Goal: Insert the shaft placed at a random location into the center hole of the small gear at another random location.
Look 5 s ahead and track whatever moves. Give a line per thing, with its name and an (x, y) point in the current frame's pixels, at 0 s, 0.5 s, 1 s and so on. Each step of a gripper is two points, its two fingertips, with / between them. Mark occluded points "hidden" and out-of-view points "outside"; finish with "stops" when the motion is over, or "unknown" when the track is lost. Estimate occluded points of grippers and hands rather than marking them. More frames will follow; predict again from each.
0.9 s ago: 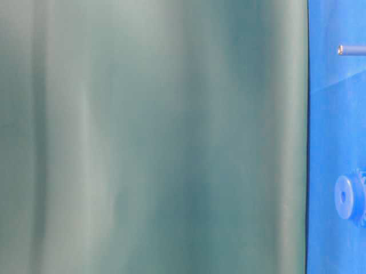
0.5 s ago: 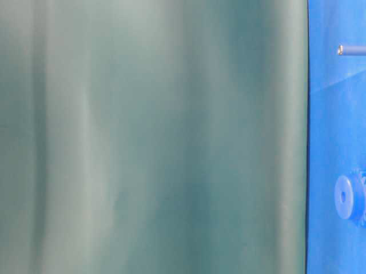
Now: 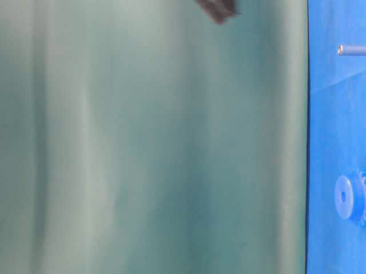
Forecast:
light blue cylindrical shaft: (361, 50) (361, 50) (361, 50) (361, 50) (336, 75) (310, 101) (301, 140) (308, 165) (316, 189) (310, 198) (289, 194)
black robot gripper: (233, 15)/(221, 21) (322, 43)/(301, 40) (356, 57)/(333, 53) (350, 57)/(344, 56) (324, 81)/(319, 80) (298, 106)/(294, 104) (290, 147)/(286, 144) (297, 173)/(294, 169) (305, 198)/(302, 193) (298, 207)/(295, 202) (278, 202)/(274, 198)

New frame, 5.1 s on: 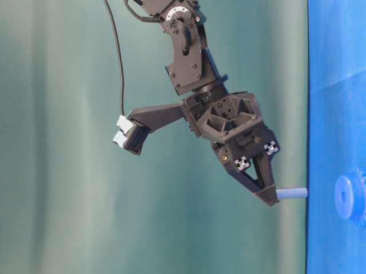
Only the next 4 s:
light blue cylindrical shaft: (285, 194) (312, 196) (319, 196) (276, 195) (300, 198) (330, 198) (346, 198) hidden hidden
black robot gripper: (274, 201)/(271, 197) (300, 204)/(296, 199) (307, 206)/(303, 201) (265, 204)/(261, 198) (288, 207)/(285, 202) (318, 207)/(315, 202) (334, 206)/(331, 201) (341, 208)/(335, 199) (344, 211)/(335, 197)

